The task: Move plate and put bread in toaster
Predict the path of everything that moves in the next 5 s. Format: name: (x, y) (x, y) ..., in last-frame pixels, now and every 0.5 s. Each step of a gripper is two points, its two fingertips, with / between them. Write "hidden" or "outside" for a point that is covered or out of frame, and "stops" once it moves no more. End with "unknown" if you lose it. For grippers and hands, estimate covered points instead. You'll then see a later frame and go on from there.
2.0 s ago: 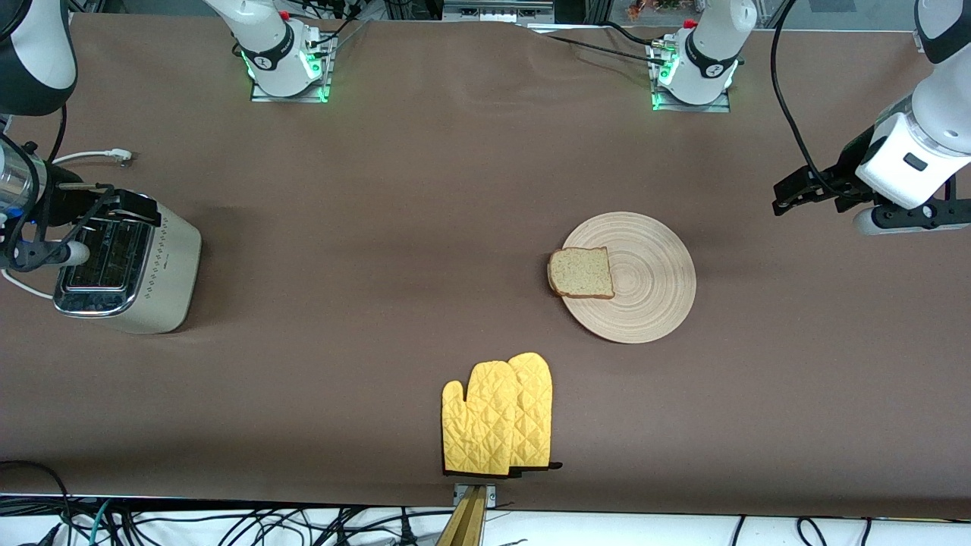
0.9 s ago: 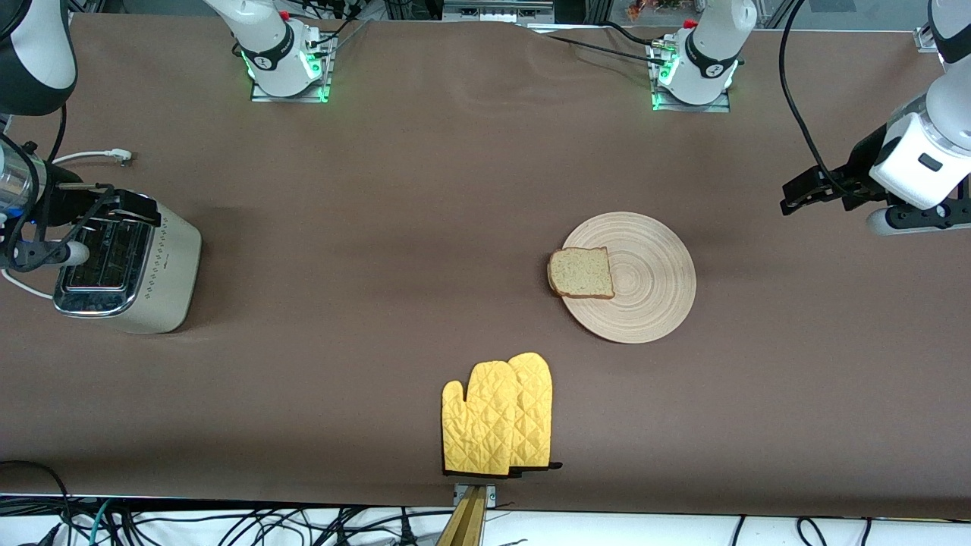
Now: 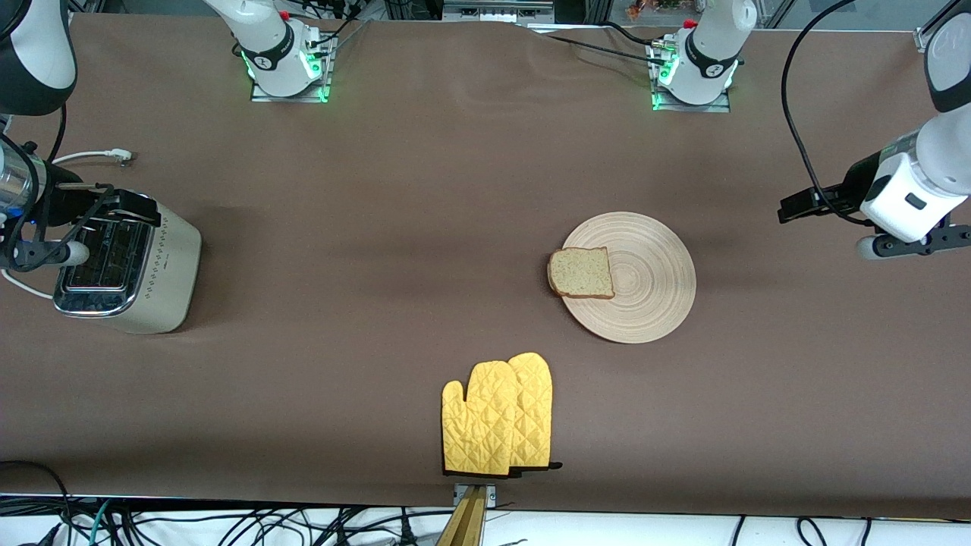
round wooden plate: (628, 278) (628, 278) (628, 278) (628, 278) (628, 278) (628, 278) (628, 278) (628, 278) (623, 277) (593, 273) (530, 268)
slice of bread: (581, 273) (581, 273) (581, 273) (581, 273) (581, 273) (581, 273) (581, 273) (581, 273) (577, 269) (551, 260) (489, 256)
robot's left gripper: (782, 216)/(836, 209) (779, 220)/(832, 213) (796, 227)/(845, 218) (765, 268)/(797, 264) (759, 280)/(766, 288) (720, 274)/(719, 283) (700, 271)/(701, 280) (683, 273)/(684, 279) (676, 275)/(676, 276) (650, 277)/(650, 278) (574, 276)/(575, 277)
robot's right gripper: (100, 224)/(157, 222) (100, 224)/(157, 222) (100, 224)/(157, 222) (100, 225)/(157, 222) (96, 228)/(154, 226) (99, 234)/(156, 231) (101, 235)/(158, 233) (103, 236)/(159, 234) (102, 238)/(159, 236) (112, 247)/(167, 245) (128, 252)/(180, 249)

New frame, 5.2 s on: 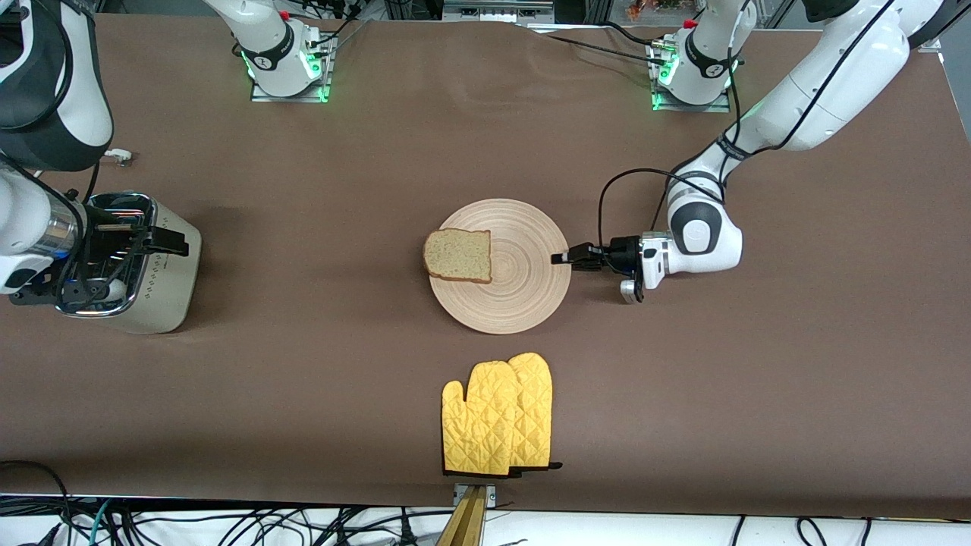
slice of bread: (458, 255) (445, 251) (444, 248) (445, 247) (445, 247) (445, 247) (445, 247) (445, 246) (445, 246) (446, 247) (438, 249)
robot's left gripper: (553, 261)/(554, 262) (531, 250)/(534, 252) (544, 257)/(556, 266) (605, 247)/(617, 257) (670, 261)/(695, 265) (748, 278)/(789, 282) (800, 266)/(854, 269) (799, 192)/(865, 192) (789, 219)/(848, 219) (792, 212)/(852, 211) (797, 212)/(858, 210)
robot's right gripper: (133, 254)/(185, 251) (174, 257)/(219, 253) (244, 265)/(285, 266) (335, 260)/(375, 264) (385, 251)/(423, 261) (404, 248)/(440, 257) (403, 240)/(438, 249) (403, 233)/(436, 241) (407, 231)/(435, 237) (416, 232)/(430, 235) (422, 233)/(425, 234)

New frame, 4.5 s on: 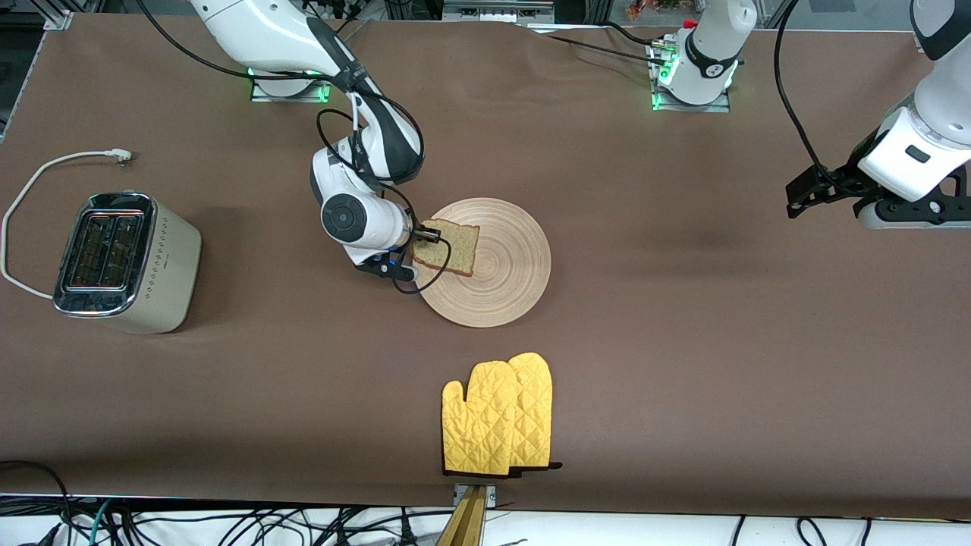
slice of bread: (446, 247) (438, 249) (419, 250) (324, 243) (191, 229) (92, 231) (47, 243) (62, 260) (66, 262) stops
robot's right gripper: (416, 232)/(430, 235) (422, 233)/(425, 234) (401, 233)/(404, 234) (302, 223)/(305, 223) (152, 212)/(156, 212) (34, 205)/(40, 205) outside/(1, 223) (12, 240)/(17, 240) (23, 254)/(28, 254) (25, 250)/(30, 251) (31, 242)/(36, 243)

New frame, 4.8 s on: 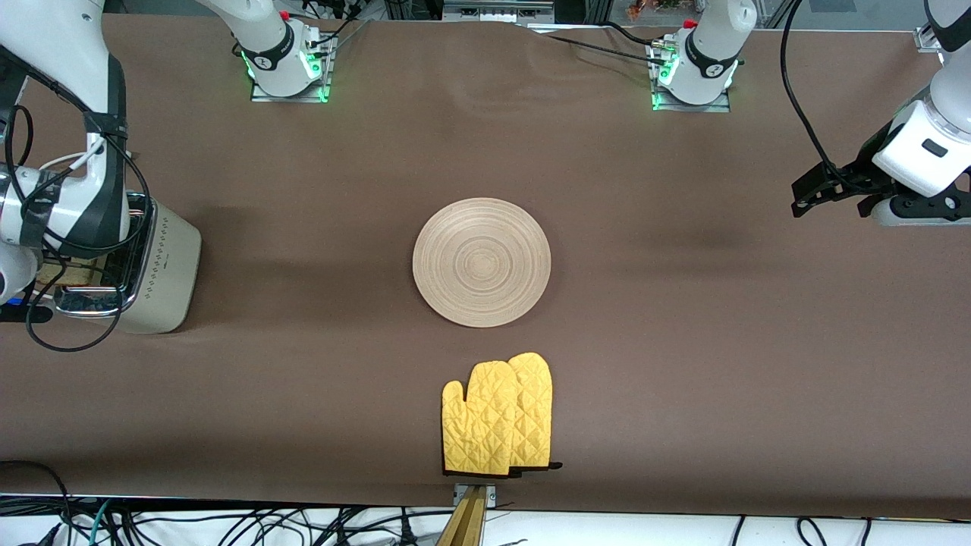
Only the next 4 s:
robot's right gripper: (27, 242)/(32, 243) (40, 244)/(45, 245) (65, 249)/(69, 250) (69, 252)/(95, 257) (41, 260)/(103, 270) (105, 270)/(164, 273) (164, 263)/(220, 256) (127, 257)/(184, 251) (97, 219)/(155, 215)

